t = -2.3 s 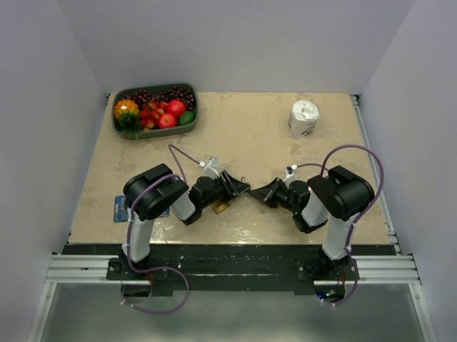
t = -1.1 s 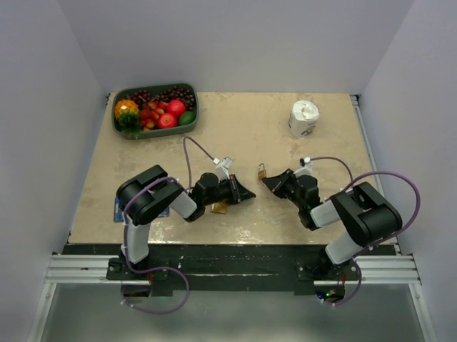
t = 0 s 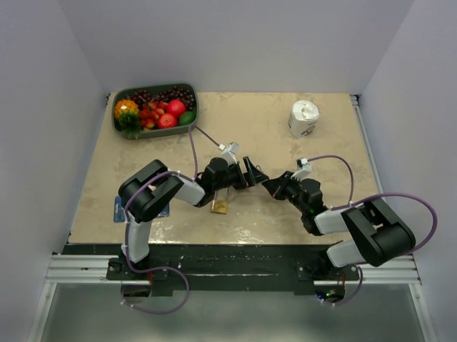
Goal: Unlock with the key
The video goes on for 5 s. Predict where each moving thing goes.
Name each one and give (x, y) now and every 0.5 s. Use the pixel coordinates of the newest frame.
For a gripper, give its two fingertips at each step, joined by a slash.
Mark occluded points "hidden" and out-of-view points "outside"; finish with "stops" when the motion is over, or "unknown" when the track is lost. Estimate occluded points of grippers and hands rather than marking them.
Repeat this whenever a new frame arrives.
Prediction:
small brass padlock: (259, 172) (258, 173) hidden hidden hidden (246, 184) (241, 197) stops
small silver key: hidden hidden hidden hidden hidden (241, 196) (234, 207) stops
robot's left gripper: (254, 180)/(268, 177) (258, 180)/(267, 176) (262, 178)/(269, 175) (262, 179)/(268, 176) (246, 178)/(252, 177) (252, 190)/(253, 192) (246, 206)/(246, 203) stops
robot's right gripper: (263, 181)/(263, 181) (262, 181)/(262, 181) (261, 182)/(261, 182) (259, 183)/(263, 183) (259, 177)/(270, 177) (257, 170)/(263, 165) (241, 182)/(244, 171) (241, 190)/(244, 179) (241, 192)/(242, 185) stops

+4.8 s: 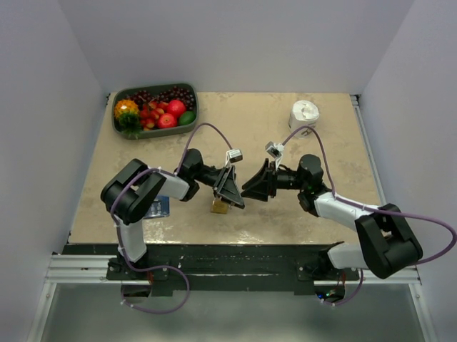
small brass padlock: (238, 197) (238, 197) (238, 197) (238, 197) (238, 197) (239, 192) (241, 191) (241, 193) (240, 198) (248, 190) (249, 173)
small silver key: (231, 207) (231, 207) (231, 207) (231, 207) (230, 207) (232, 203) (233, 198) (233, 200) (234, 205) (242, 196) (245, 179)
robot's left gripper: (244, 207)/(244, 203) (244, 206)/(243, 203) (244, 206)/(243, 203) (243, 206)/(243, 203) (242, 206)/(242, 203) (245, 198)/(244, 199) (242, 192)/(247, 194) (236, 193)/(244, 197) (233, 188)/(247, 195) (232, 170)/(249, 181) (211, 163)/(230, 174)
robot's right gripper: (241, 194)/(242, 187) (241, 195)/(242, 189) (243, 195)/(243, 188) (243, 192)/(243, 189) (244, 192)/(244, 192) (244, 186)/(245, 185) (248, 183)/(248, 183) (248, 186)/(249, 186) (249, 192)/(250, 192) (256, 189)/(256, 189) (260, 165)/(260, 165)

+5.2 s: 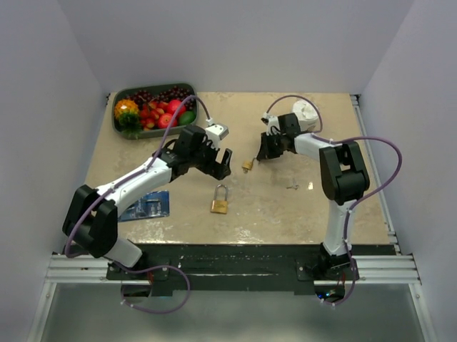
silver keys on a ring: (293, 187) (293, 187) (293, 187) (293, 187) (293, 187) (293, 187) (293, 187) (282, 178) (258, 175) (236, 178) (234, 177)
robot's left gripper: (211, 161)/(229, 172) (210, 160)/(229, 171) (205, 159)/(225, 170) (207, 158)/(227, 169) (208, 157)/(228, 168) (208, 157)/(227, 168) (208, 157)/(227, 168) (208, 157)/(228, 168) (221, 163)/(237, 173) (226, 173)/(237, 179) (228, 176)/(234, 179)
robot's right gripper: (259, 158)/(259, 158) (255, 153)/(262, 151) (265, 148)/(277, 145) (291, 160)/(307, 162) (293, 177)/(303, 180) (295, 184)/(301, 186) (294, 184)/(297, 185) (288, 174)/(291, 175) (259, 167)/(261, 167) (235, 174)/(237, 174) (234, 173)/(236, 173)

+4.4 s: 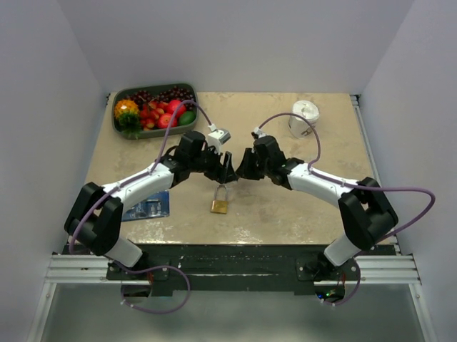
silver keys on a ring: (236, 178) (234, 178) (233, 177) (234, 180) (243, 193) (245, 198) (245, 199) (244, 192) (252, 172) (257, 171) (258, 172)
robot's left gripper: (226, 171)/(237, 178) (228, 175)/(234, 178) (230, 180)/(231, 180) (231, 181)/(232, 182) (240, 194)/(240, 194) (242, 198)/(242, 198) (242, 198)/(242, 198) (237, 182)/(243, 195) (189, 166)/(212, 168) (192, 181)/(213, 184) (206, 194)/(228, 199)
robot's right gripper: (237, 173)/(239, 174) (234, 173)/(236, 173) (233, 172)/(235, 172) (235, 165)/(236, 165) (244, 178)/(249, 175) (245, 193)/(247, 190) (245, 195)/(245, 195) (245, 188)/(245, 188) (253, 166)/(253, 166) (259, 168)/(259, 168) (262, 170)/(262, 170)

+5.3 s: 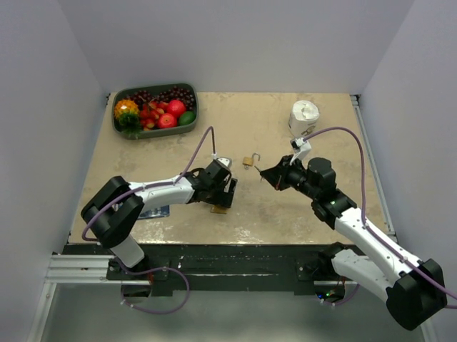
large brass padlock: (220, 201) (220, 201) (220, 201) hidden hidden hidden (237, 186) (235, 183) stops
silver keys on a ring: (259, 173) (259, 173) (258, 173) (259, 174) (261, 177) (257, 184) (249, 192) (245, 197) (243, 199) stops
robot's left gripper: (208, 197)/(229, 203) (209, 199)/(230, 206) (209, 201)/(229, 208) (213, 205)/(228, 210) (217, 202)/(231, 208) (231, 193)/(245, 193) (231, 191)/(243, 187) (230, 189)/(242, 183) stops
robot's right gripper: (262, 172)/(262, 172) (261, 172)/(261, 172) (261, 172)/(261, 172) (261, 173)/(261, 173) (263, 173)/(263, 173) (262, 186)/(262, 186) (250, 191)/(250, 191) (246, 197)/(246, 197) (246, 202)/(246, 202) (242, 200)/(242, 200) (243, 198)/(243, 198)

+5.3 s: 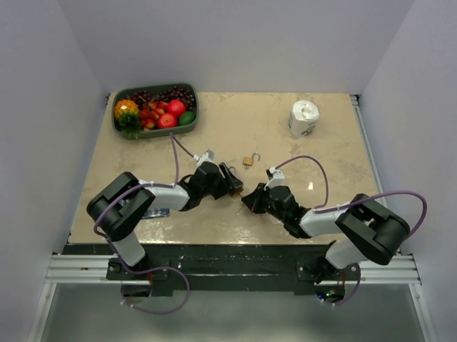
large brass padlock: (235, 182) (233, 181) (233, 181) (234, 182) (235, 182) (238, 183) (243, 183) (243, 183) (243, 183) stops
silver keys on a ring: (241, 200) (239, 199) (239, 199) (239, 199) (240, 199) (242, 199) (248, 198) (248, 198) stops
robot's left gripper: (230, 189)/(241, 183) (229, 188)/(240, 181) (230, 189)/(241, 182) (231, 189)/(241, 183) (232, 189)/(242, 183) (236, 191)/(246, 185) (240, 191)/(251, 187) (240, 192)/(251, 187) (241, 192)/(251, 188) (244, 190)/(254, 187) (244, 191)/(255, 188)
robot's right gripper: (243, 198)/(243, 198) (241, 197)/(241, 197) (240, 196)/(240, 196) (241, 196)/(241, 196) (242, 195)/(242, 195) (246, 196)/(246, 196) (250, 197)/(250, 197) (251, 196)/(251, 196) stops

